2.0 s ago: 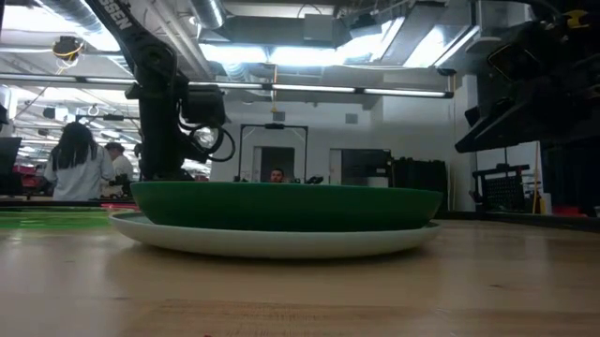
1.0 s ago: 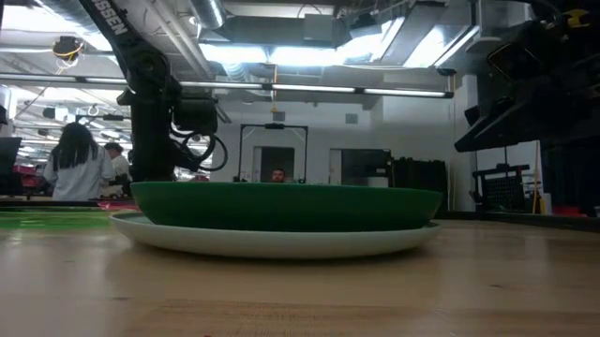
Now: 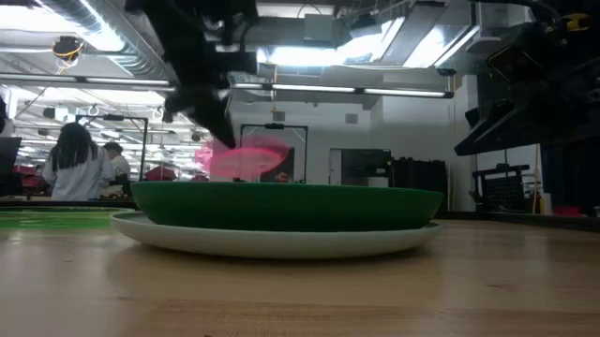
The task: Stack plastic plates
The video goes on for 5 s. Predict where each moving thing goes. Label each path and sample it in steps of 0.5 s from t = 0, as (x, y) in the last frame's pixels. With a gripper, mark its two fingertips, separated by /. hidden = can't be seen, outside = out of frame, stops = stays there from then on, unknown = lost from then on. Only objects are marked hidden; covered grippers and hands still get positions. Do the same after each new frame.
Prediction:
translucent pink plate: (242, 159) (279, 116) (293, 108) (300, 134) (306, 161) hidden hidden hidden hidden hidden hidden
robot's left gripper: (233, 146)/(233, 146) (253, 99)/(252, 99) (254, 77)/(253, 76) (251, 126)/(251, 126) (259, 128)/(253, 127) (257, 95)/(247, 86) (157, 122)/(149, 116) (50, 182)/(33, 186) (27, 211)/(10, 219) (24, 218)/(11, 226) (34, 218)/(34, 219)

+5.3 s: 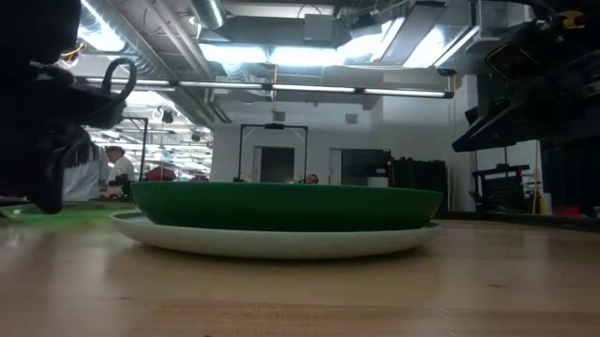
translucent lime green plate: (64, 213) (156, 161) (253, 119) (275, 127) (285, 131) hidden hidden hidden hidden hidden hidden
robot's left gripper: (56, 211)/(56, 211) (141, 146)/(141, 146) (222, 86)/(221, 86) (254, 91)/(253, 90) (263, 92)/(263, 92) (242, 84)/(235, 73) (66, 105)/(46, 85) outside outside outside outside

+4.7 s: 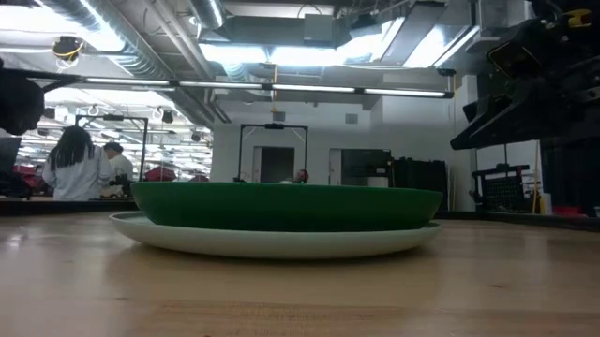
translucent orange plate: hidden hidden hidden hidden hidden (7, 147) (111, 37) (263, 59) (300, 116) (300, 174) hidden
robot's left gripper: outside outside outside outside outside outside (101, 98)/(101, 98) (216, 96)/(216, 96) (247, 139)/(247, 139) (245, 163)/(247, 158) (243, 169)/(247, 158)
robot's right gripper: (472, 136)/(457, 139) (469, 154)/(454, 155) (470, 159)/(454, 160) stops

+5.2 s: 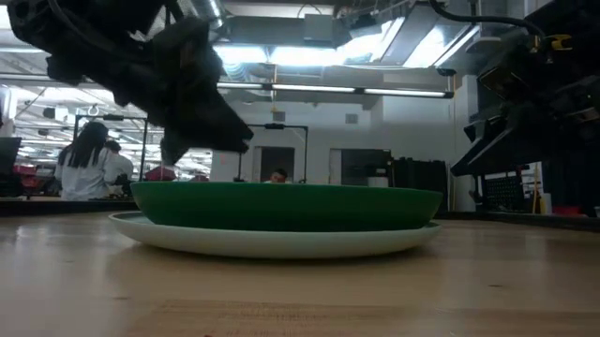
robot's left gripper: (248, 150)/(252, 140) (235, 106)/(236, 99) (213, 93)/(211, 88) (183, 106)/(182, 104) (168, 101)/(167, 101) (163, 97)/(163, 97) (156, 85)/(156, 85) (153, 78)/(153, 77) stops
robot's right gripper: (470, 165)/(457, 167) (458, 155)/(447, 157) (447, 102)/(436, 107) (447, 113)/(438, 118) (453, 100)/(450, 102) (482, 87)/(480, 88) (486, 89)/(484, 90) stops

